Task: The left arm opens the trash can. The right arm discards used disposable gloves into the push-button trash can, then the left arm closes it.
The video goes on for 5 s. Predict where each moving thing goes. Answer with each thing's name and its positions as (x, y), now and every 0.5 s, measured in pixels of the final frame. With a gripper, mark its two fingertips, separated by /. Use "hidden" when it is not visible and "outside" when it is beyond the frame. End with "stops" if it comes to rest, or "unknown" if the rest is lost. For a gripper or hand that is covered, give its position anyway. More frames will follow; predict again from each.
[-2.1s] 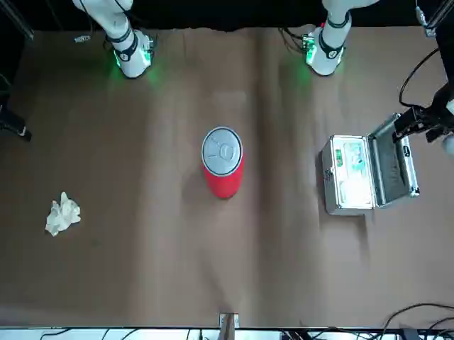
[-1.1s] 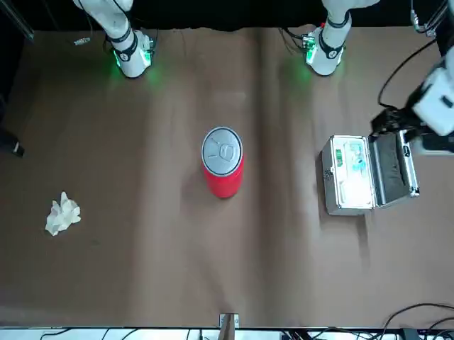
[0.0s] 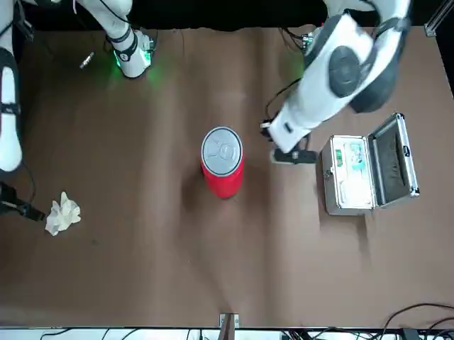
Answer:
crumpled white disposable gloves: (63, 215) (63, 215) (63, 215) (63, 215) (63, 215) (61, 215) (59, 215) (59, 215) (63, 217) (76, 214) (125, 200)
left gripper: (45, 215)/(43, 220) (60, 214)/(56, 222) (70, 211)/(64, 224) (70, 211)/(65, 225) (71, 212)/(66, 226) (67, 216)/(64, 225) (64, 217)/(61, 223) (64, 218)/(62, 223) (66, 218)/(65, 224) (79, 213)/(78, 218) (128, 193)/(127, 199)
right gripper: (265, 135)/(266, 139) (231, 143)/(233, 147) (222, 146)/(223, 150) (223, 147)/(224, 152) (223, 149)/(225, 153) (223, 150)/(225, 154) (223, 150)/(225, 155) (230, 153)/(232, 158) (251, 165)/(252, 170) (283, 170)/(284, 174) (329, 150)/(331, 154)

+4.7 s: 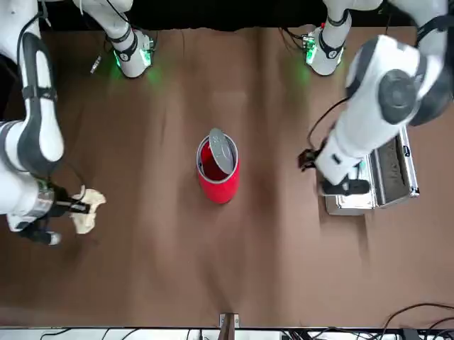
crumpled white disposable gloves: (87, 210) (142, 195) (161, 182) (176, 170) (191, 160) (202, 157) (205, 157) (207, 158) (208, 159) hidden hidden
left gripper: (90, 206)/(89, 212) (144, 187)/(144, 192) (163, 173)/(163, 179) (177, 161)/(178, 166) (191, 151)/(192, 156) (201, 150)/(202, 155) (205, 152)/(206, 157) (207, 154)/(208, 159) (208, 154)/(210, 160) (211, 154)/(212, 160) (198, 160)/(199, 164)
right gripper: (301, 166)/(302, 171) (341, 142)/(342, 146) (350, 119)/(351, 123) (356, 105)/(358, 110) (367, 114)/(368, 118) (371, 117)/(372, 121) (380, 117)/(382, 122) (391, 117)/(393, 121) (390, 121)/(393, 125) (384, 124)/(386, 128) (380, 122)/(382, 126)

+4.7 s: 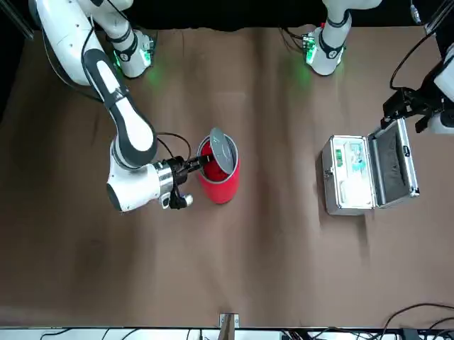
left gripper: (212, 155)/(214, 159) (185, 164)/(186, 169) (158, 174)/(159, 178) (120, 186)/(120, 190) (82, 185)/(81, 190) (61, 180)/(60, 185) (51, 168)/(50, 172) (53, 155)/(51, 159) (52, 146)/(50, 150) (50, 139)/(48, 143) (50, 137)/(48, 141)
right gripper: (381, 124)/(383, 128) (380, 121)/(382, 125) (378, 117)/(381, 121) (348, 119)/(349, 123) (298, 125)/(300, 129) (257, 126)/(259, 130) (224, 137)/(226, 141) (216, 140)/(218, 144) (214, 141)/(216, 146) (212, 143)/(214, 147) (210, 147)/(212, 152)

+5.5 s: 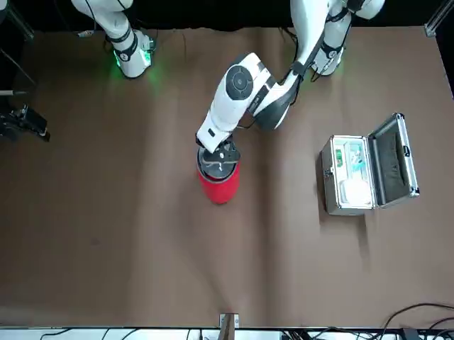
right gripper: (211, 151)/(213, 155) (211, 154)/(213, 158) (211, 155)/(214, 159) (211, 155)/(213, 159) (211, 155)/(213, 159) (211, 156)/(213, 160) (211, 156)/(213, 160) (214, 153)/(216, 157) (262, 150)/(264, 154) (311, 146)/(312, 151) (344, 143)/(345, 148)

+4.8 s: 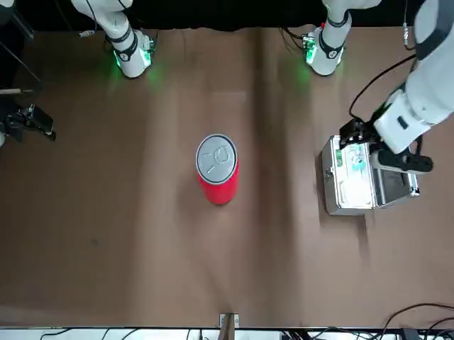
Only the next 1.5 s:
right gripper: (340, 144)/(341, 149) (350, 142)/(351, 146) (360, 139)/(362, 143) (370, 137)/(371, 141)

